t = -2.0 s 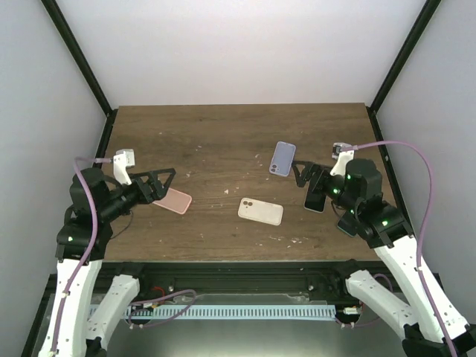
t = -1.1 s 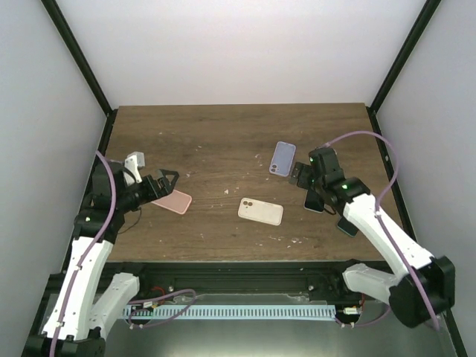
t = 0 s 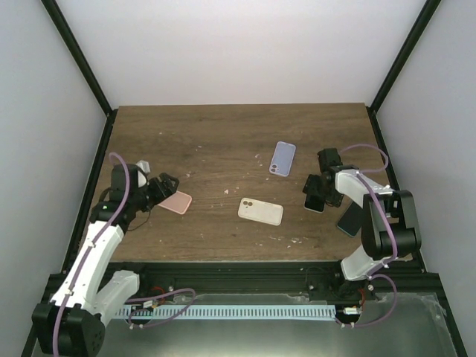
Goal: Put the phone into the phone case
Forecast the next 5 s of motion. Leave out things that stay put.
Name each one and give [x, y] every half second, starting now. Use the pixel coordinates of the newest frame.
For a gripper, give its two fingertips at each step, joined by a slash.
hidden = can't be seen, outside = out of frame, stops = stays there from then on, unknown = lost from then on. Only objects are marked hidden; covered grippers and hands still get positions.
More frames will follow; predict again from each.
beige phone case: [260, 211] [260, 211] [260, 211] [260, 211] [260, 212] [260, 212] [266, 222] [268, 225] [268, 225] [261, 212] [263, 220]
black phone with silver edge: [317, 193] [317, 193] [317, 193] [309, 194] [298, 199] stops
robot's left gripper: [161, 193]/[178, 181] [162, 200]/[177, 187] [179, 200]/[192, 190] [195, 201]/[207, 193] [221, 190]/[231, 186] [243, 190]/[252, 187] [251, 214]/[258, 213] [251, 213]/[258, 216] [251, 212]/[257, 215] [246, 214]/[246, 214] [233, 208]/[234, 208]
robot's right gripper: [309, 190]/[330, 200] [307, 192]/[329, 201] [308, 190]/[328, 198] [300, 189]/[318, 198] [295, 194]/[311, 205] [294, 199]/[312, 210] [294, 195]/[317, 206] [294, 195]/[317, 204] [293, 194]/[316, 204] [291, 198]/[314, 207] [287, 195]/[310, 203]

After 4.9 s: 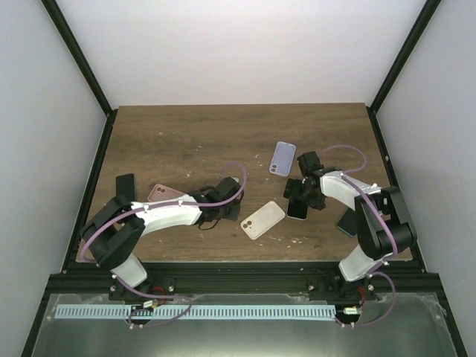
beige phone case: [263, 220] [263, 220] [268, 223] [271, 224] [272, 225] [272, 225] [273, 225] [274, 226] [274, 226] [274, 226] [263, 224]
black phone with silver edge: [298, 201] [298, 201] [299, 201] [300, 202] [284, 208] [270, 218] [272, 224] [274, 225] [274, 225] [274, 225] [263, 224]
robot's left gripper: [233, 207]/[233, 207] [241, 215]/[250, 217] [252, 228]/[260, 229] [260, 230]/[268, 230] [236, 214]/[254, 211] [226, 213]/[245, 211] [226, 215]/[245, 213] [229, 216]/[245, 215] [236, 217]/[249, 217] stops
robot's right gripper: [287, 195]/[310, 203] [288, 196]/[310, 202] [289, 197]/[309, 203] [291, 200]/[311, 204] [275, 204]/[296, 209] [257, 216]/[277, 222] [261, 218]/[280, 225] [262, 218]/[284, 227] [267, 214]/[289, 221] [274, 220]/[293, 226] [260, 217]/[275, 221]

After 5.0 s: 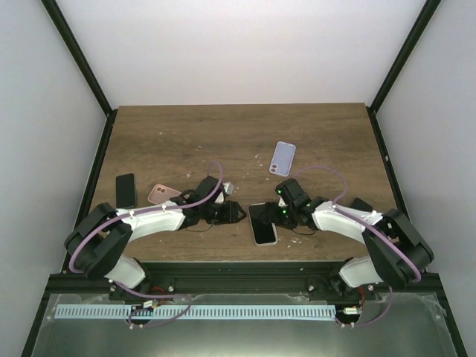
robot's left gripper: [235, 217]/[246, 215] [244, 227]/[253, 226] [252, 222]/[257, 221] [247, 218]/[257, 217] [248, 224]/[253, 223] [253, 220]/[256, 219] [250, 220]/[256, 220] [255, 214]/[257, 214] [255, 212]/[262, 212] [258, 209]/[265, 209] [257, 209]/[259, 209]
robot's right gripper: [259, 217]/[274, 221] [266, 229]/[279, 232] [265, 231]/[273, 233] [265, 230]/[273, 232] [265, 230]/[272, 232] [265, 230]/[272, 232] [268, 228]/[274, 230] [266, 225]/[271, 226] [269, 221]/[276, 222] [278, 214]/[283, 216] [274, 210]/[279, 212]

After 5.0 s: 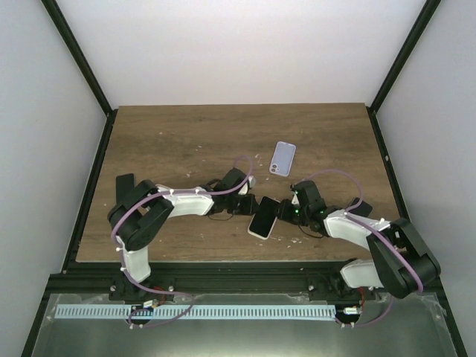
beige phone case: [264, 219] [263, 219] [262, 217] [258, 214] [256, 212] [255, 212] [253, 210] [247, 194] [239, 200] [238, 199] [240, 190]
black phone with silver edge: [264, 217] [263, 217] [261, 216] [257, 213] [255, 211] [254, 211] [253, 209] [247, 193] [239, 198] [238, 199] [240, 190]
robot's left gripper: [256, 209]/[259, 209] [252, 213]/[258, 213] [250, 215]/[252, 215] [246, 215]/[248, 215] [245, 215]/[247, 215] [244, 215]/[246, 214] [239, 216]/[246, 215] [222, 186]/[231, 185] [229, 188]/[229, 188] stops
robot's right gripper: [274, 210]/[279, 212] [272, 216]/[280, 220] [264, 211]/[274, 217] [259, 204]/[267, 210] [259, 204]/[265, 208] [254, 212]/[258, 216] [257, 216]/[258, 216] [255, 200]/[255, 200] [248, 206]/[247, 206] stops

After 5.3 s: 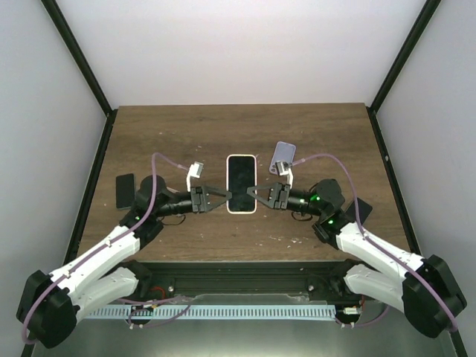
beige phone case: [242, 184] [242, 181] [241, 182] [240, 190] [239, 197] [240, 192] [242, 187] [244, 189] [246, 190] stops
black phone with silver edge: [242, 184] [242, 181] [241, 182] [240, 190] [239, 197] [240, 192] [242, 187] [244, 189] [246, 190] stops
robot's left gripper: [230, 197]/[232, 195] [232, 203]/[233, 202] [231, 204]/[232, 204] [227, 202]/[231, 201] [229, 196]/[231, 196] [212, 195]/[228, 194] [198, 198]/[217, 197] [194, 202]/[214, 200] [193, 202]/[214, 199] [193, 202]/[213, 199] [189, 203]/[211, 199]
robot's right gripper: [248, 190]/[247, 190] [247, 186]/[247, 187] [246, 188]/[246, 188] [244, 197]/[245, 198] [245, 203]/[245, 204] [244, 197]/[245, 197] [247, 186]/[249, 187] [247, 191]/[250, 192] [247, 190]/[253, 193] [254, 185]/[270, 193] [297, 179]/[319, 195]

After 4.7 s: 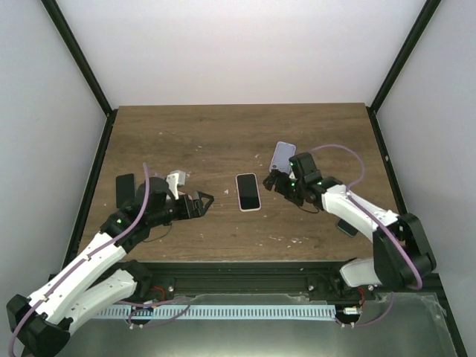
black phone with teal edge: [355, 217] [355, 217] [355, 217] [355, 217] [343, 204] [332, 195] [332, 195] [332, 195] [332, 195] stops
robot's left gripper: [192, 202]/[213, 199] [188, 205]/[210, 200] [186, 208]/[208, 201] [186, 206]/[209, 197] [162, 207]/[180, 189] [155, 209]/[168, 191] [155, 212]/[165, 197] [165, 210]/[174, 198] [192, 195]/[205, 185] [239, 174]/[251, 170] [262, 168]/[272, 165]
robot's right gripper: [265, 182]/[286, 193] [325, 185]/[345, 204] [359, 202]/[374, 226] [348, 203]/[365, 225] [328, 196]/[348, 212] [319, 190]/[338, 206] [322, 190]/[338, 207] [323, 191]/[338, 207] [321, 192]/[336, 206] [317, 193]/[334, 205] [317, 193]/[334, 205]

